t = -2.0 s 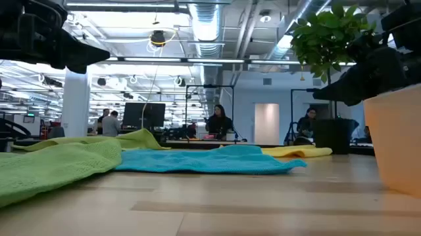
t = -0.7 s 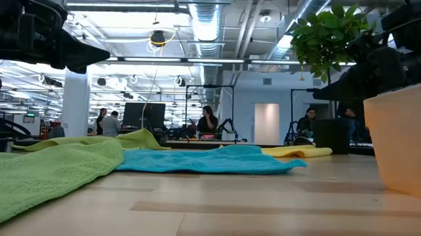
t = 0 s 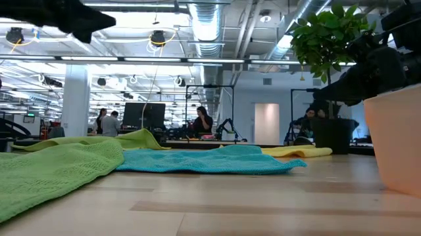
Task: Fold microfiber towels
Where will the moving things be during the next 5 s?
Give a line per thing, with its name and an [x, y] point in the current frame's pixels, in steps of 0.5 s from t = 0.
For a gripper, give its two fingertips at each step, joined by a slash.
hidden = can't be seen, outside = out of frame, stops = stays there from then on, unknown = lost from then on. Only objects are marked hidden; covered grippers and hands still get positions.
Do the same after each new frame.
robot's left gripper: [119, 21]/[119, 21] [135, 34]/[135, 34] [147, 39]/[147, 39] [146, 50]/[146, 50] [132, 80]/[134, 78] [122, 123]/[132, 121] [132, 147]/[142, 146] [132, 147]/[142, 147] [133, 147]/[143, 147] [133, 151]/[143, 151] [138, 152]/[142, 153]
robot's right gripper: [314, 96]/[314, 97] [314, 96]/[314, 97] [307, 59]/[306, 60] [310, 33]/[309, 33] [310, 23]/[310, 23] stops

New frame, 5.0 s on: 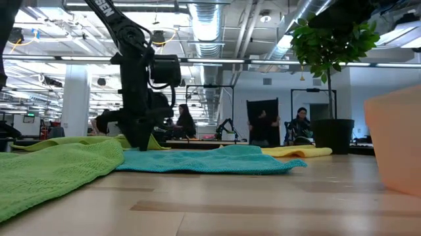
blue microfiber towel: [208, 161] [204, 158] [196, 153] [192, 148] [192, 145] [192, 143] [190, 141] [188, 140] [187, 138] [188, 137] [192, 137]
robot's left gripper: [138, 152]/[142, 153] [161, 140]/[162, 140] [184, 118]/[184, 118] [181, 109]/[181, 109] [176, 106]/[176, 106] [175, 104]/[175, 104] [168, 84]/[168, 84] [158, 84]/[158, 84] [159, 84]/[159, 84] [154, 87]/[154, 87] [154, 88]/[154, 88]
robot's right gripper: [310, 24]/[310, 25] [305, 40]/[304, 41] [288, 82]/[286, 84] [260, 116]/[258, 114] [228, 136]/[225, 130] [216, 131]/[213, 124] [224, 144]/[221, 136] [239, 155]/[234, 147] [236, 148]/[231, 141] [247, 143]/[244, 141] [255, 141]/[254, 140]

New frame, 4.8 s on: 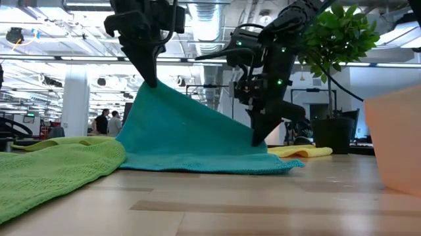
blue microfiber towel: [189, 137] [196, 137] [199, 135] [201, 135] [203, 138] [199, 142] [195, 150] [200, 153] [205, 155] [203, 153] [199, 153]
robot's left gripper: [154, 87]/[154, 87] [153, 93]/[153, 93] [145, 101]/[145, 101] [128, 106]/[128, 106] [115, 128]/[115, 128] [116, 128]/[115, 128] [112, 123]/[105, 121] [156, 136]/[154, 140] [165, 162]/[163, 167] [165, 154]/[165, 160] [166, 150]/[166, 156]
robot's right gripper: [256, 145]/[254, 144] [254, 130]/[254, 130] [252, 118]/[252, 118] [260, 118]/[260, 117] [268, 117]/[267, 117] [268, 118]/[264, 117] [272, 118]/[260, 114] [272, 92]/[260, 90] [276, 77]/[264, 76] [282, 79]/[269, 79] [282, 79]/[269, 79]

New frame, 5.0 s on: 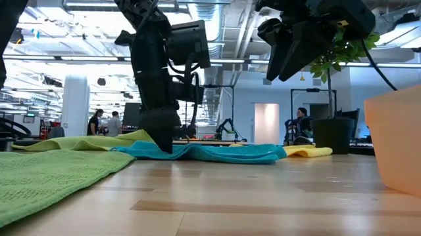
blue microfiber towel: [199, 153] [196, 153] [196, 153] [196, 153] [196, 153] [196, 153] [196, 153] [196, 152] [201, 149] [210, 146] [226, 148]
robot's left gripper: [166, 150]/[166, 156] [139, 109]/[144, 110] [112, 138]/[121, 136] [111, 151]/[120, 148] [114, 153]/[123, 149] [119, 151]/[127, 147] [119, 153]/[128, 149] [127, 151]/[129, 150] [165, 118]/[165, 118] [205, 121]/[205, 121] [256, 128]/[256, 128]
robot's right gripper: [282, 79]/[269, 79] [281, 81]/[269, 80] [281, 81]/[269, 80] [279, 82]/[268, 81] [279, 82]/[268, 81] [279, 82]/[268, 81] [279, 82]/[268, 81] [279, 83]/[268, 81] [284, 85]/[273, 82] [287, 69]/[279, 67] [295, 57]/[287, 57]

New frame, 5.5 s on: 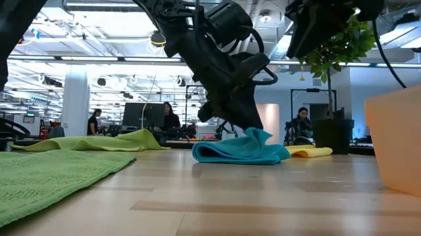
blue microfiber towel: [242, 150] [243, 151] [243, 151] [243, 151] [243, 151] [243, 151] [242, 151] [244, 151] [255, 152] [272, 154] [289, 157]
robot's left gripper: [256, 132]/[260, 130] [252, 133]/[260, 129] [203, 103]/[206, 104] [170, 95]/[172, 98] [159, 87]/[162, 90] stops
robot's right gripper: [298, 58]/[289, 57] [299, 57]/[290, 57] [324, 71]/[308, 68] [302, 125]/[283, 115] [287, 155]/[270, 141] [291, 161]/[274, 150] [286, 165]/[271, 153] [281, 160]/[276, 156] [292, 144]/[291, 143] [304, 119]/[303, 118] [320, 164]/[316, 162]

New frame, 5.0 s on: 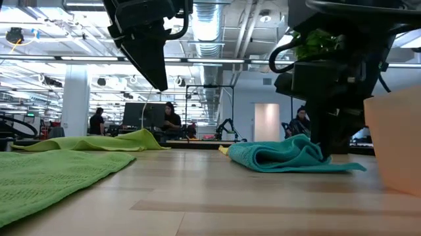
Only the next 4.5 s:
blue microfiber towel: [289, 157] [291, 156] [294, 155] [293, 154] [295, 155] [297, 157] [297, 157] [293, 156] [295, 154] [297, 150]
robot's right gripper: [320, 164]/[316, 162] [324, 160]/[309, 151] [354, 151]/[326, 142] [312, 137]/[295, 130] [288, 111]/[273, 110] [287, 141]/[269, 136] [289, 169]/[272, 162] [285, 173]/[276, 169] [280, 162]/[279, 161] [284, 136]/[284, 136]

